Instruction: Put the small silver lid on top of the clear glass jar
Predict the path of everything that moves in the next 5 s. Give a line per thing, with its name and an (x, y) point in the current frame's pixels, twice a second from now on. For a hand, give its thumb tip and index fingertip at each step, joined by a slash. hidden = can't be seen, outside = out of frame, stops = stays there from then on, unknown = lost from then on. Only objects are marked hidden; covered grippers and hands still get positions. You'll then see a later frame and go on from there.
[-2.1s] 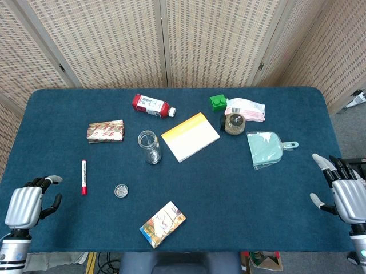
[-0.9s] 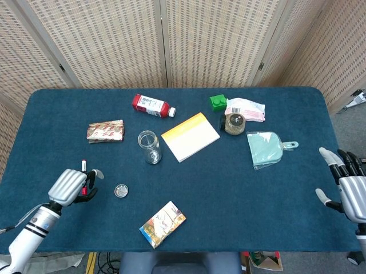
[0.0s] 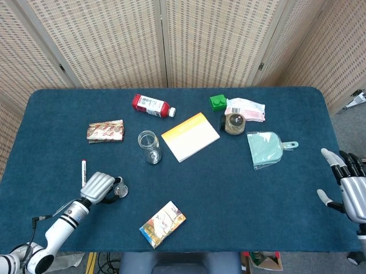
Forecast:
small silver lid: (121, 191) (121, 191) (121, 191) (121, 191) (122, 191) (120, 186) (118, 167) (127, 150) (139, 141) (145, 138) (145, 138)
left robot hand: (118, 196)/(122, 188) (120, 195)/(120, 190) (120, 194)/(117, 191) (120, 194)/(117, 191) (122, 194)/(120, 191) (121, 187)/(118, 185) (117, 168)/(116, 164) (126, 150)/(124, 147) (139, 141)/(137, 138) (145, 137)/(143, 135) (144, 137)/(142, 135)
right robot hand: (319, 191)/(323, 150) (320, 191)/(324, 150) (321, 191)/(325, 150) (322, 192)/(327, 150) (324, 192)/(329, 151) (324, 192)/(329, 150) (321, 191)/(325, 150) (321, 192)/(325, 151) (322, 193)/(327, 152) (324, 194)/(329, 152) (325, 194)/(330, 152)

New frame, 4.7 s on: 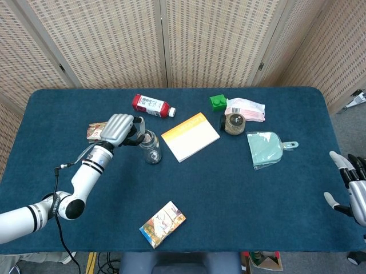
left robot hand: (144, 136)/(141, 135) (144, 137)/(142, 135) (144, 137)/(144, 133) (143, 137)/(145, 130) (136, 139)/(140, 131) (141, 138)/(144, 134) (146, 140)/(148, 134) (148, 142)/(151, 136) (149, 143)/(153, 139) (149, 144)/(153, 140) (147, 144)/(149, 140)

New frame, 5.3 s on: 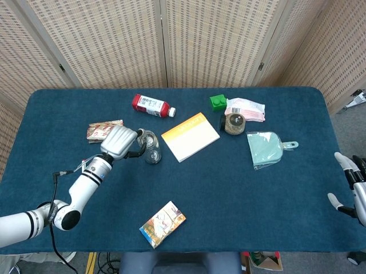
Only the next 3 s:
left robot hand: (145, 143)/(145, 138) (147, 144)/(145, 139) (150, 144)/(149, 139) (153, 145)/(151, 140) (153, 146)/(151, 141) (146, 142)/(146, 136) (116, 143)/(116, 132)

